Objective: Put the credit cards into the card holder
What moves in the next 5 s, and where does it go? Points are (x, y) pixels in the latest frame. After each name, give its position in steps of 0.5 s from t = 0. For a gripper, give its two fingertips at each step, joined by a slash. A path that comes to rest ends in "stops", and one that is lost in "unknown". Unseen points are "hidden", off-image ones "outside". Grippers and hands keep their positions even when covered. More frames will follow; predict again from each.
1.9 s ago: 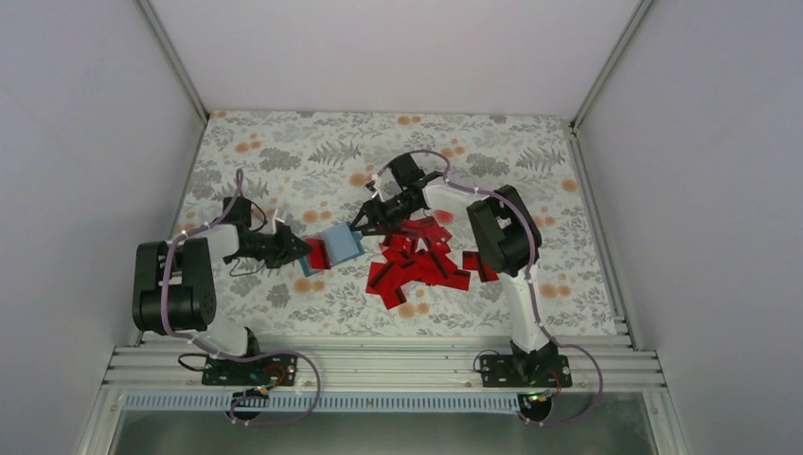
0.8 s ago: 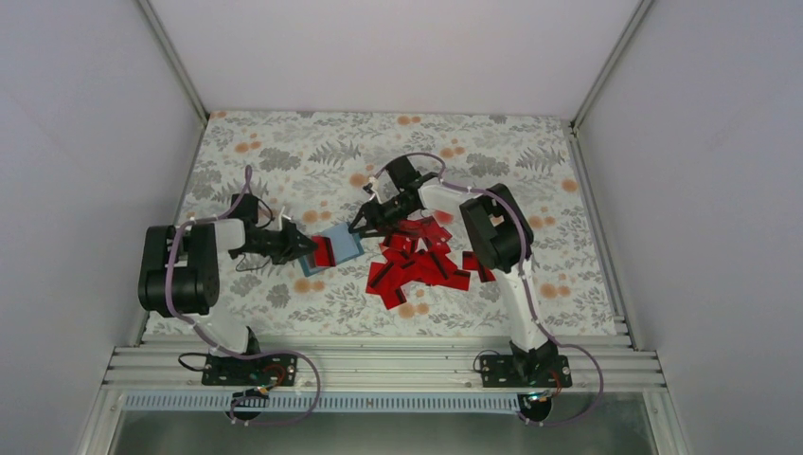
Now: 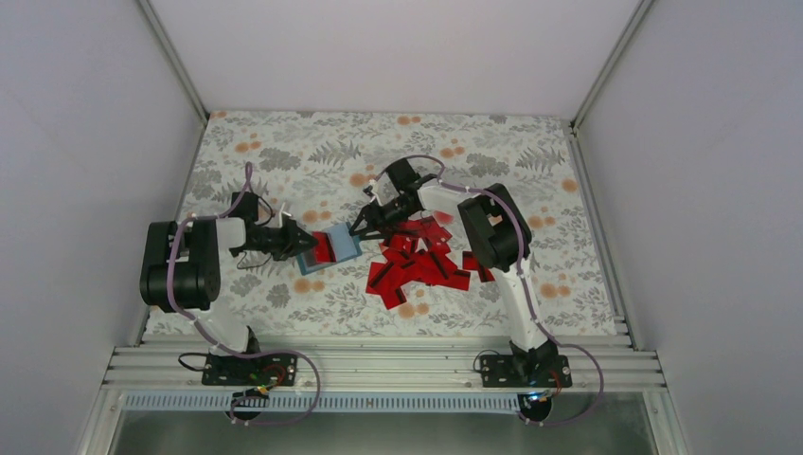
robot's left gripper: (317, 242)/(318, 242) (317, 241)/(318, 240) (316, 240)/(317, 240) (314, 235)/(314, 235) (315, 234)/(315, 234) (318, 238)/(318, 238) (321, 238)/(321, 238) (323, 238)/(323, 238) (326, 239)/(328, 237) (326, 238)/(329, 235) (329, 237)/(336, 232)

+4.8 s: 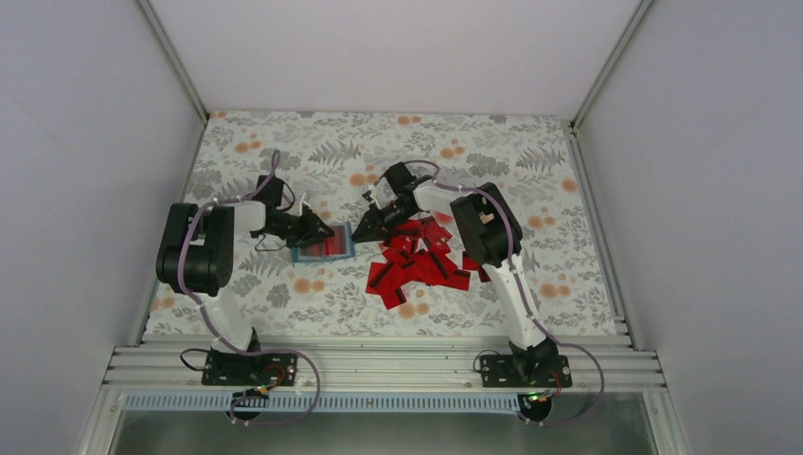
robot's left gripper: (329, 237)/(334, 234) (325, 240)/(340, 231) (325, 245)/(342, 228) (326, 244)/(351, 220) (313, 251)/(344, 232) (280, 271)/(312, 252) (281, 264)/(311, 245) (281, 260)/(311, 243) (284, 256)/(309, 243) (290, 250)/(313, 237) (292, 248)/(315, 236)

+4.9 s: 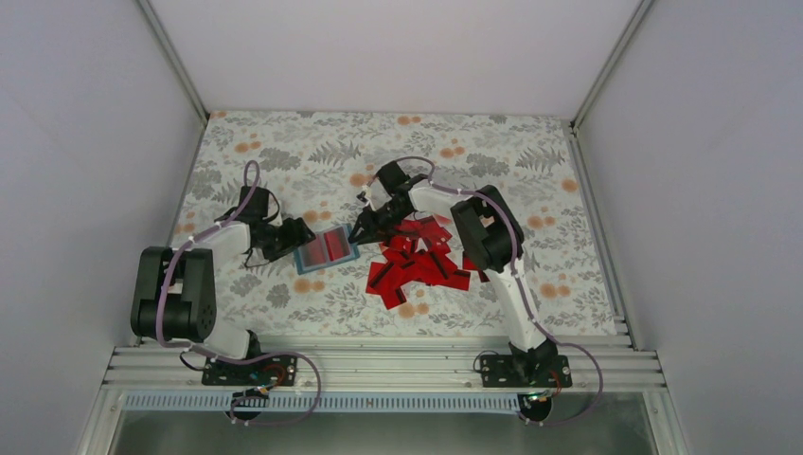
blue card holder: (326, 249) (328, 247) (332, 244) (337, 243) (336, 244) (336, 244) (335, 244) (335, 244) (337, 244) (338, 244) (343, 240)
robot's left gripper: (292, 248)/(315, 236) (294, 240)/(315, 229) (303, 229)/(323, 217) (329, 231)/(348, 219) (336, 232)/(355, 222) (331, 228)/(347, 224) (329, 235)/(337, 233) (330, 248)/(337, 247) (331, 248)/(338, 246) (332, 248)/(338, 247) (337, 244)/(343, 243)
robot's right gripper: (350, 241)/(356, 243) (350, 242)/(355, 244) (349, 243)/(354, 245) (347, 243)/(353, 245) (360, 240)/(371, 240) (353, 225)/(362, 222) (348, 235)/(354, 236) (349, 240)/(354, 241) (350, 236)/(355, 236) (351, 244)/(358, 243) (377, 257)/(384, 254)

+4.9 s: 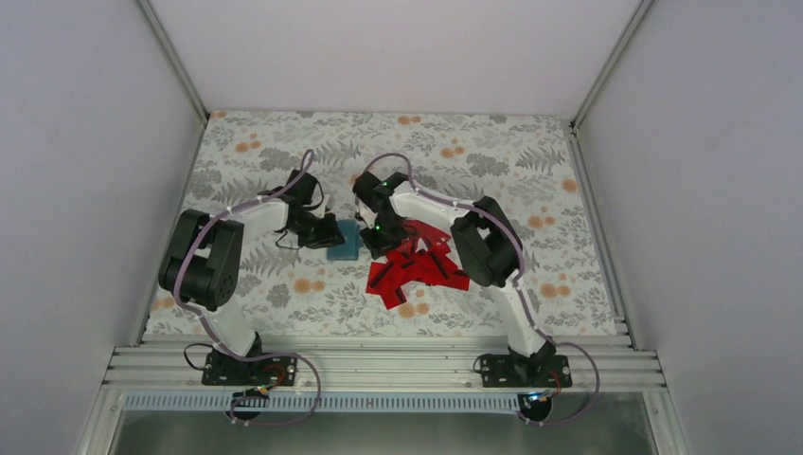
blue card holder: (343, 240) (343, 240) (342, 241) (339, 246) (339, 247) (342, 249) (343, 252) (345, 254) (350, 253) (353, 251) (356, 250)
robot's left gripper: (337, 244)/(343, 243) (337, 244)/(343, 243) (337, 245)/(343, 243) (322, 256)/(339, 255) (317, 260)/(331, 260) (325, 269)/(338, 268) (328, 270)/(346, 270) (334, 287)/(350, 288) (326, 276)/(340, 276) (342, 272)/(356, 272) (344, 271)/(357, 271)
robot's right gripper: (375, 257)/(382, 254) (359, 230)/(376, 232) (363, 238)/(375, 245) (364, 240)/(376, 239) (354, 228)/(368, 225) (357, 241)/(367, 239) (354, 243)/(365, 239) (349, 243)/(359, 240) (363, 255)/(371, 252) (362, 257)/(370, 254) (370, 264)/(376, 261)

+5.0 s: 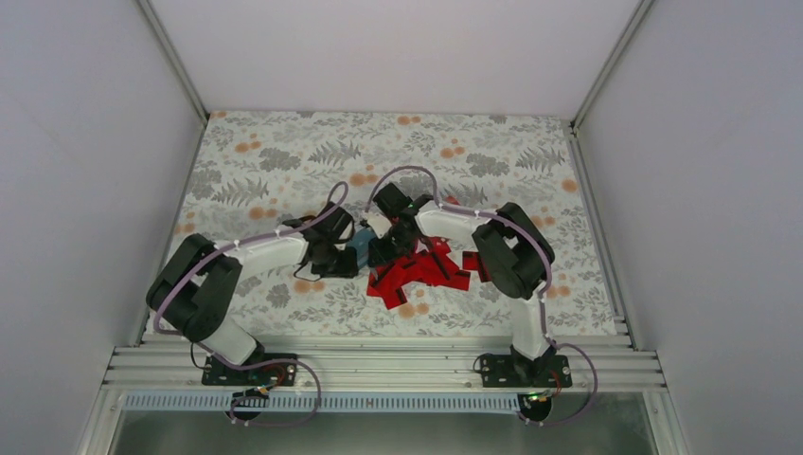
blue card holder: (356, 250) (358, 249) (358, 251) (355, 253) (348, 258) stops
robot's left gripper: (344, 272)/(357, 272) (337, 243)/(354, 245) (338, 239)/(361, 243) (338, 246)/(356, 249) (324, 256)/(342, 253) (323, 262)/(339, 259) (327, 262)/(337, 260) stops
robot's right gripper: (371, 264)/(377, 261) (371, 266)/(376, 264) (369, 270)/(374, 269) (364, 264)/(369, 264) (355, 244)/(361, 245) (376, 234)/(383, 234) (367, 263)/(373, 261) (356, 263)/(361, 261) (366, 261)/(372, 260) (368, 266)/(372, 264) (361, 268)/(365, 266)

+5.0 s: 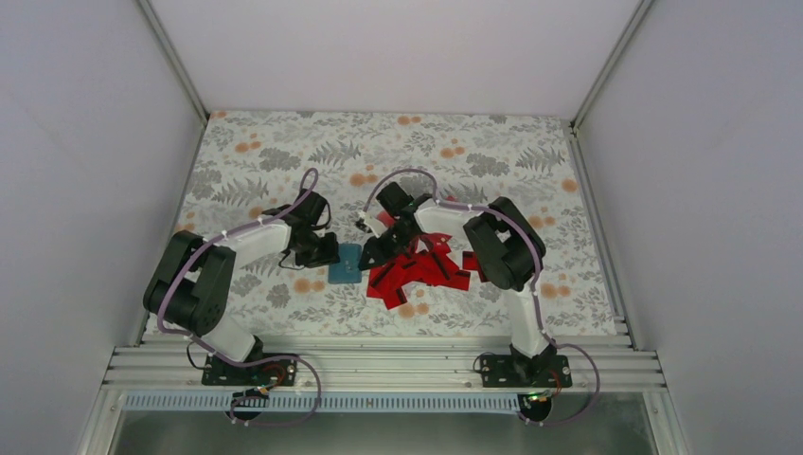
blue card holder: (345, 264) (345, 264) (344, 264) (343, 264) (343, 263) (343, 262) (337, 263) (332, 264) stops
robot's left gripper: (331, 262)/(338, 260) (331, 261)/(338, 260) (331, 261)/(338, 260) (330, 261)/(337, 259) (329, 261)/(336, 259) (328, 260)/(335, 259) (322, 269)/(337, 266) (315, 271)/(336, 264) (314, 267)/(333, 257) stops
robot's right gripper: (360, 268)/(365, 266) (358, 269)/(362, 269) (355, 270)/(360, 270) (352, 273)/(360, 270) (351, 270)/(360, 267) (350, 265)/(360, 262) (345, 261)/(355, 258) (338, 261)/(347, 257) stops

